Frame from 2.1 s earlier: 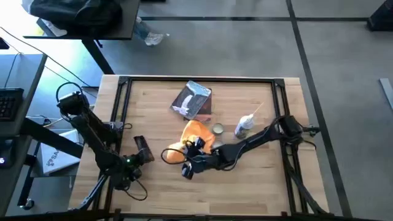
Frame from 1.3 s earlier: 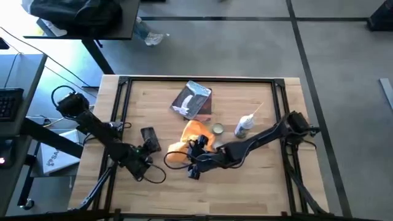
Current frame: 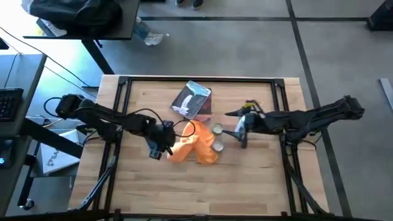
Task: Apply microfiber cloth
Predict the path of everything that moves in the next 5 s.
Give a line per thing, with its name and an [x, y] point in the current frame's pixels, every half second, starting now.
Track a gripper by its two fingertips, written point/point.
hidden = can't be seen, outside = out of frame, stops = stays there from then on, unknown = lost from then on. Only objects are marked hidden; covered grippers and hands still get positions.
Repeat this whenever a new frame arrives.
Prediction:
white squeeze bottle: [244, 126] [244, 126] [244, 126] [244, 126] [244, 123] [243, 120] [242, 121] [242, 116] [241, 111] stops
left gripper: [162, 136]/[154, 146] [165, 130]/[159, 140] [168, 124]/[165, 133] [171, 118]/[170, 127] [165, 116]/[165, 124] [165, 118]/[165, 126] [165, 118]/[165, 126] [165, 117]/[165, 125] [164, 116]/[164, 124] [162, 116]/[162, 124] [159, 116]/[159, 124]
right gripper: [225, 114]/[222, 131] [231, 123]/[229, 138] [237, 132]/[235, 145] [243, 141]/[241, 153] [240, 128]/[236, 138] [239, 122]/[235, 132] [241, 128]/[237, 138] [241, 123]/[237, 133] [240, 118]/[236, 128] stops

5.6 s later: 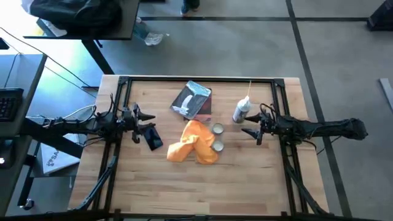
left gripper: [155, 117]/[155, 125] [156, 124]/[151, 133] [156, 127]/[147, 136] [156, 127]/[147, 136] [156, 127]/[147, 136] [156, 127]/[147, 136] [155, 127]/[147, 135] [156, 125]/[151, 131] [156, 124]/[154, 127] stops

